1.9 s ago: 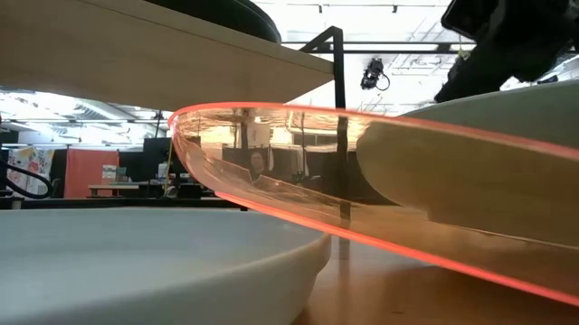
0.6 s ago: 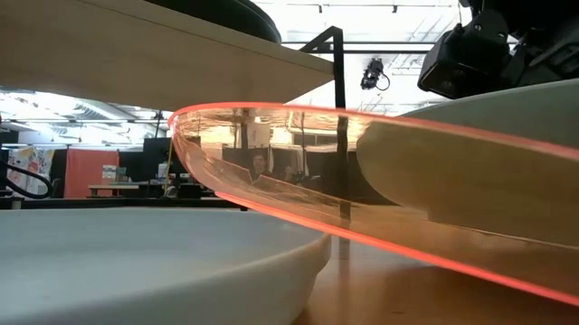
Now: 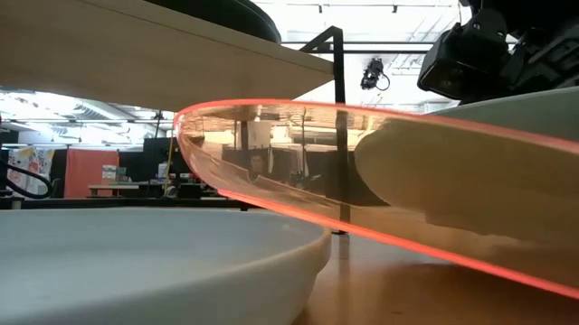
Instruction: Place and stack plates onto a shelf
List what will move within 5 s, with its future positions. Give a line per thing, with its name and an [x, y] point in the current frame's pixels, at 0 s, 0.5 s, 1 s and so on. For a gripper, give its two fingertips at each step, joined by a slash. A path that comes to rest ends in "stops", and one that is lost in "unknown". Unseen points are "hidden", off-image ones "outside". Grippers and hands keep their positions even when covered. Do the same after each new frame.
pale green plate: [516, 168] [513, 161] [497, 129] [462, 59] [414, 3] [313, 1] [237, 11] [232, 14] [230, 17] [225, 16] [222, 15]
translucent orange plate: [410, 184] [408, 198] [408, 205] [412, 205] stops
robot's right gripper: [442, 201]/[440, 202] [442, 199]/[440, 200] [430, 164]/[428, 166] [419, 60]/[417, 63] [370, 5]/[369, 7] outside [236, 31]/[236, 32] [230, 41]/[231, 43] [230, 40]/[231, 43] [229, 39]/[231, 45] [228, 34]/[233, 49]

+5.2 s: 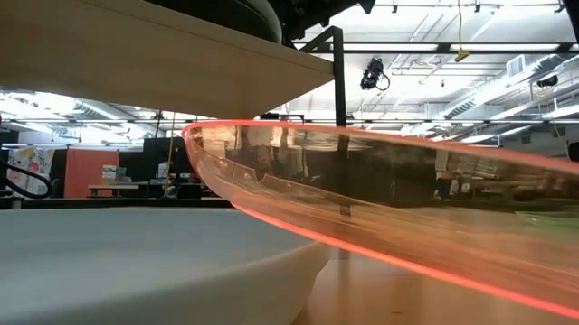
robot's right gripper: [227, 33]/[233, 50] [227, 32]/[233, 51] [227, 32]/[233, 50] [252, 7]/[256, 26] outside outside outside/[416, 6] [455, 29]/[445, 44] [499, 102]/[488, 111] [540, 172]/[525, 174] [525, 181]/[512, 183]

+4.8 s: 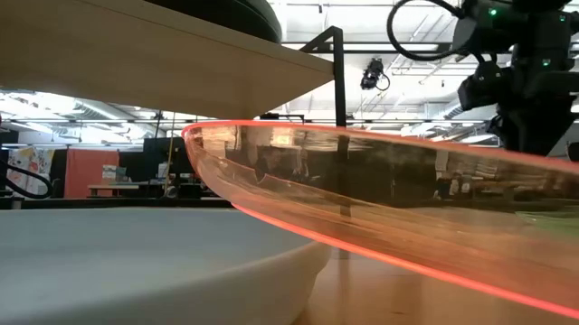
translucent green plate: [559, 223] [559, 223] [559, 217] [559, 212] [556, 207] [543, 204] [524, 202] [505, 199] [441, 183] [359, 150] [308, 108]
robot's left gripper: [157, 26]/[156, 10] [157, 26]/[156, 10] [157, 26]/[156, 10] [157, 26]/[156, 10] [157, 26]/[156, 10] [157, 26]/[156, 10] [157, 26]/[156, 10] [157, 26]/[156, 10] [157, 26]/[157, 10] [161, 28]/[165, 16] [166, 29]/[174, 23]
robot's right gripper: [529, 175]/[517, 178] [539, 201]/[524, 200] [568, 226]/[548, 222] [571, 228]/[556, 225] [573, 227]/[566, 226] [571, 225]/[570, 225] [563, 217]/[563, 217] [509, 192]/[509, 192] [440, 162]/[440, 162] [378, 138]/[379, 138] [337, 97]/[337, 98]

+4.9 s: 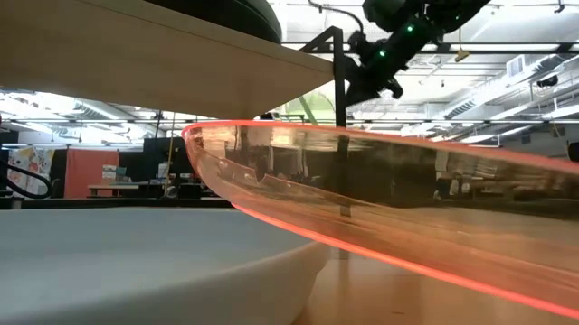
translucent green plate: [309, 114] [302, 87] [295, 60] [290, 44] stops
robot's left gripper: [164, 27]/[171, 20] [184, 37]/[196, 37] [227, 32]/[242, 32] [240, 28]/[255, 24] [248, 25]/[262, 18] [245, 30]/[259, 24] [247, 29]/[257, 26] [249, 28]/[254, 27] stops
robot's right gripper: [343, 107]/[343, 107] [326, 70]/[327, 70] [321, 56]/[321, 56] [321, 56]/[321, 56] [321, 56]/[321, 56] [320, 54]/[320, 55] [319, 53]/[319, 53] stops

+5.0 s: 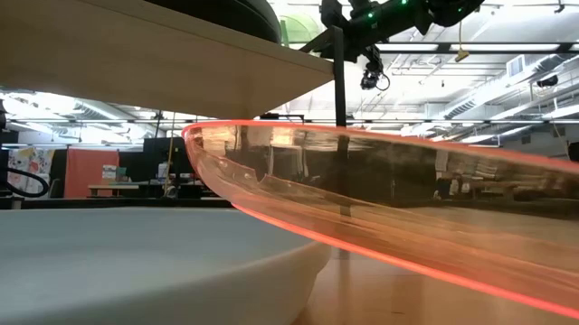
translucent green plate: [289, 42] [288, 39] [279, 14] hidden hidden hidden hidden hidden hidden hidden hidden
robot's left gripper: [251, 28]/[251, 27] [247, 29]/[247, 29] outside outside outside outside outside outside outside outside outside
robot's right gripper: [315, 50]/[321, 55] [318, 49]/[327, 57] [353, 51]/[361, 57] [355, 59]/[364, 64] [355, 60]/[363, 65] [355, 60]/[363, 65] [355, 60]/[363, 65] [352, 58]/[360, 64] [352, 57]/[360, 64] [351, 56]/[358, 63] [351, 38]/[352, 56]

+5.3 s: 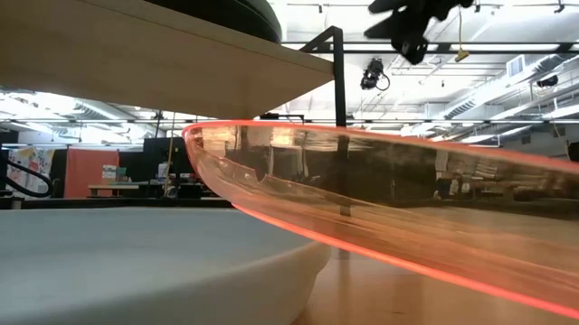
translucent orange plate: [416, 204] [416, 204] [416, 204] [416, 204] [416, 204] [425, 199] [426, 162] [443, 159] [475, 109] [448, 61] [380, 25]
robot's left gripper: outside outside [0, 38]/outside [1, 38]/outside [2, 38]/outside [4, 39]/outside [4, 39]/outside [4, 39]/outside [5, 39]/outside [17, 43]/[2, 13] [30, 43]/[10, 12]
robot's right gripper: [367, 15]/[364, 37] outside/[397, 1] [422, 81]/[403, 101] [435, 125]/[412, 145] [426, 202]/[404, 209] [431, 249]/[412, 251] [427, 249]/[418, 250] [430, 241]/[430, 241] [446, 169]/[446, 169] [446, 55]/[445, 56] [394, 28]/[394, 28]

